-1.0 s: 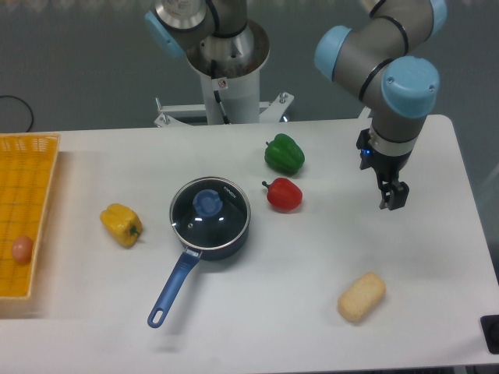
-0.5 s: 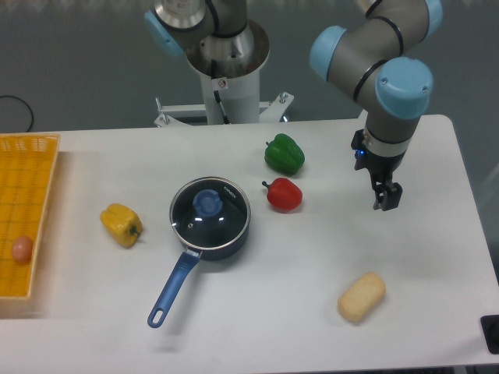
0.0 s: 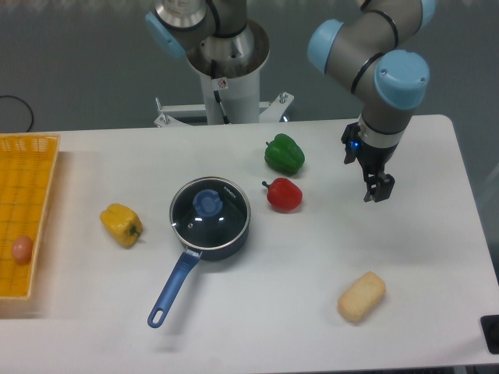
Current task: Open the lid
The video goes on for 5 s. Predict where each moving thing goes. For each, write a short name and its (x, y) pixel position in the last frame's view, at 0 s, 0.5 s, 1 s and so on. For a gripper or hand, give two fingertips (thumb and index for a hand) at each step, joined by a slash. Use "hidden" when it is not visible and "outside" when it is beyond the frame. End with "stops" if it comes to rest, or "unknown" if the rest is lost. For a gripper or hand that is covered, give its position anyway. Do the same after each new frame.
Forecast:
gripper: (369, 197)/(350, 162) (365, 199)/(344, 164) (329, 202)/(307, 168) (270, 210)/(248, 176) (232, 226)/(216, 190) (222, 226)/(209, 189) (214, 222)/(203, 185) (213, 218)/(202, 181) (211, 220)/(200, 183) (211, 221)/(201, 185) (211, 220)/(203, 189)

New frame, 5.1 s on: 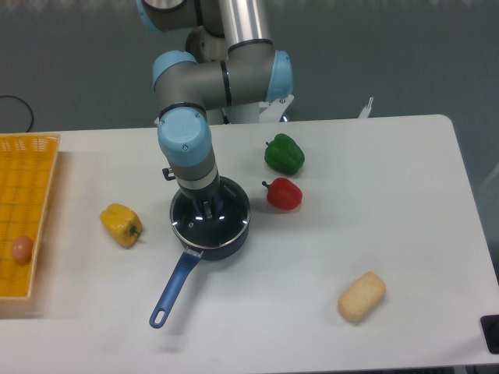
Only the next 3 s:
glass lid with blue knob: (210, 212) (211, 211) (212, 213) (215, 213) (224, 215) (247, 213) (271, 211)
human hand: outside outside outside outside outside (184, 344)/(168, 336) (182, 298)/(157, 303)
gripper: (211, 219)/(203, 190) (212, 219)/(204, 192) (213, 219)/(206, 193) (214, 219)/(207, 193) (222, 220)/(214, 194) (247, 215)/(238, 189) (292, 211)/(280, 186)

